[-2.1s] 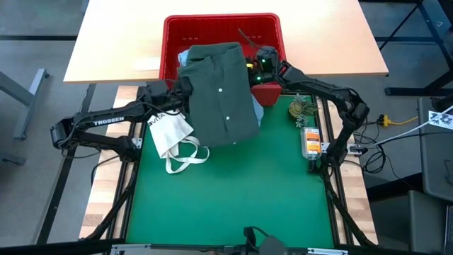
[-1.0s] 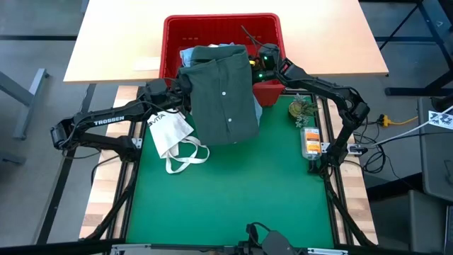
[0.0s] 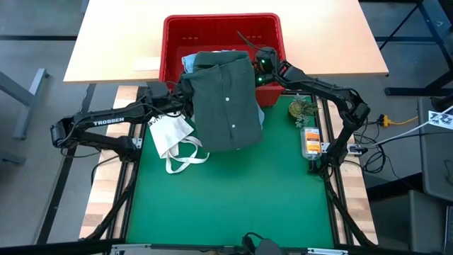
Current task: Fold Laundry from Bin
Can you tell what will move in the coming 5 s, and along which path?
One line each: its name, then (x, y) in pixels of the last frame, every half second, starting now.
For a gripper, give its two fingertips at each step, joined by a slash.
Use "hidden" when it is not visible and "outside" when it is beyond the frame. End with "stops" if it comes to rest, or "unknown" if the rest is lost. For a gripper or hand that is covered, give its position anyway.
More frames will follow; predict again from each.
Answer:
stack of folded clothes: (223, 101) (224, 102) (227, 108) (229, 112) (230, 118) (231, 134) (230, 148) (228, 160) (227, 172) (226, 177) (225, 178)
left gripper: (204, 93)/(204, 97) (205, 94)/(205, 98) (208, 100)/(208, 104) (210, 105)/(210, 109) (212, 112)/(212, 116) (213, 128)/(213, 132) (212, 141)/(212, 145) (210, 151)/(210, 155) (208, 161)/(208, 165) (206, 164)/(205, 168) (203, 161)/(201, 166)
right gripper: (240, 73)/(240, 77) (241, 74)/(241, 78) (240, 77)/(240, 81) (239, 81)/(239, 85) (238, 86)/(238, 90) (232, 98)/(232, 102) (228, 110)/(228, 114) (226, 122)/(226, 127) (223, 135)/(224, 139) (230, 136)/(231, 141) (243, 130)/(245, 136)

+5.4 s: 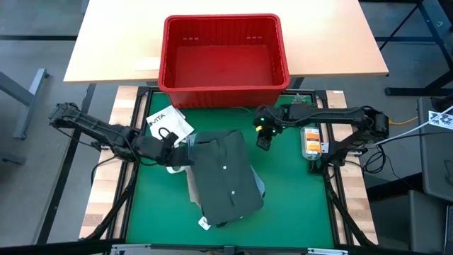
stack of folded clothes: (224, 178) (223, 177) (222, 177) (217, 176) (211, 175) (211, 175) (211, 175) (211, 175) (211, 175) (211, 175) (200, 179)
left gripper: (201, 159)/(199, 165) (205, 160)/(201, 169) (209, 161)/(204, 172) (213, 155)/(207, 168) (216, 147)/(210, 161) (219, 163)/(216, 167) (214, 174)/(212, 178) (211, 175)/(208, 179) (207, 175)/(205, 180) (195, 172)/(192, 177) (191, 170)/(189, 175)
right gripper: (254, 125)/(256, 132) (251, 148)/(254, 156) (248, 170)/(251, 179) (241, 178)/(244, 187) (233, 182)/(236, 190) (248, 174)/(251, 183) (246, 171)/(249, 179) (241, 171)/(244, 180) (236, 172)/(239, 181) (230, 174)/(233, 182) (222, 177)/(224, 184)

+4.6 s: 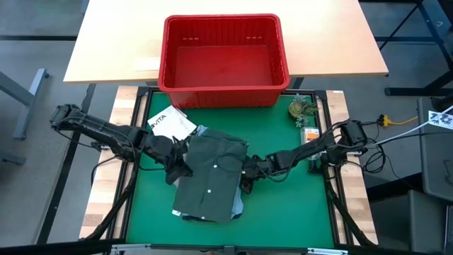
stack of folded clothes: (211, 175) (197, 181) stops
left gripper: (193, 171)/(190, 176) (191, 170)/(188, 175) (205, 164)/(202, 169) (202, 188)/(196, 194) (200, 197)/(194, 202) (198, 195)/(193, 200) stops
right gripper: (229, 175)/(231, 183) (220, 178)/(222, 184) (220, 178)/(222, 184) (221, 178)/(223, 184) (223, 177)/(225, 184) (226, 176)/(228, 184) (223, 179)/(226, 188) (214, 184)/(217, 192) (209, 186)/(212, 193) stops

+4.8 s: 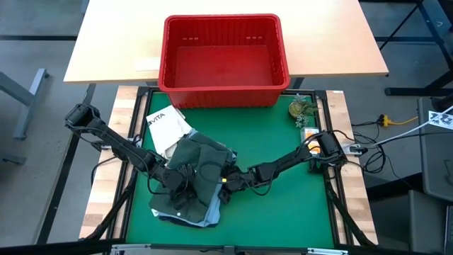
stack of folded clothes: (193, 180) (196, 178) (211, 174) (222, 175) (229, 176) (229, 176) (227, 176) (226, 178) (228, 183) (230, 184) (231, 179)
white tote bag: (172, 137) (172, 137) (175, 137) (179, 138) stops
left gripper: (196, 195)/(193, 199) (198, 193)/(195, 197) (210, 188)/(206, 192) (205, 188)/(199, 194) (198, 180)/(193, 188) (204, 181)/(200, 187) (212, 184)/(208, 189) (212, 185)/(210, 189) (215, 187)/(212, 192) (216, 189)/(213, 193) (217, 184)/(215, 188)
right gripper: (207, 187)/(210, 192) (211, 186)/(213, 190) (222, 180)/(224, 185) (231, 178)/(233, 182) (238, 177)/(240, 181) (238, 177)/(240, 181) (236, 178)/(239, 182) (235, 178)/(237, 183) (234, 178)/(236, 182) (233, 176)/(235, 180) (233, 169)/(235, 173)

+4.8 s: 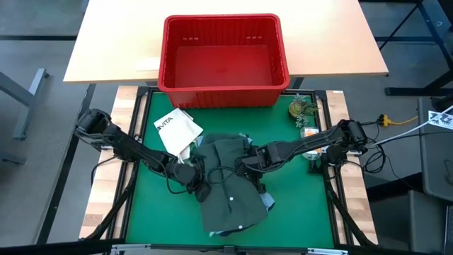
stack of folded clothes: (230, 183) (232, 172) (233, 164) (228, 172) (223, 181) (213, 185) (213, 185) (213, 185) (214, 184) (214, 184) (209, 185)
left gripper: (216, 188)/(213, 193) (220, 176)/(217, 180) (222, 168)/(219, 172) (217, 177)/(214, 182) (212, 186)/(209, 191) (202, 193)/(199, 198) stops
right gripper: (233, 174)/(235, 178) (233, 161)/(235, 166) (233, 152)/(235, 157) (230, 159)/(232, 164) (227, 166)/(229, 171) (221, 172)/(223, 177) (221, 169)/(223, 173) (223, 168)/(225, 173) (225, 168)/(227, 174) (225, 169)/(228, 175) (219, 175)/(222, 181)

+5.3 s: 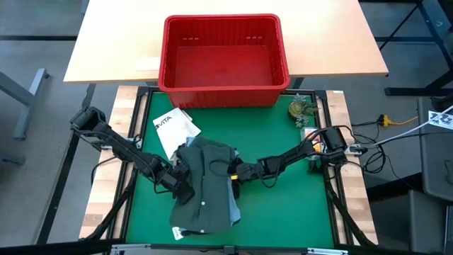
stack of folded clothes: (207, 186) (207, 186) (208, 185) (209, 184) (208, 185) (206, 187) (206, 190) (211, 189) (218, 179) (225, 159) (231, 140)
left gripper: (197, 191)/(195, 196) (197, 191)/(195, 196) (199, 191)/(196, 195) (199, 191)/(196, 195) (198, 191)/(195, 195) (197, 193)/(194, 197) (198, 195)/(195, 199) (201, 195)/(199, 199) (208, 185)/(205, 190) (215, 165)/(213, 170) (222, 145)/(220, 149)
right gripper: (215, 178)/(218, 185) (214, 180)/(217, 186) (218, 178)/(220, 183) (219, 177)/(221, 182) (215, 177)/(217, 181) (212, 176)/(214, 180) (210, 176)/(212, 181) (213, 172)/(215, 177) (218, 158)/(221, 163) (225, 138)/(227, 142) (231, 118)/(233, 122)

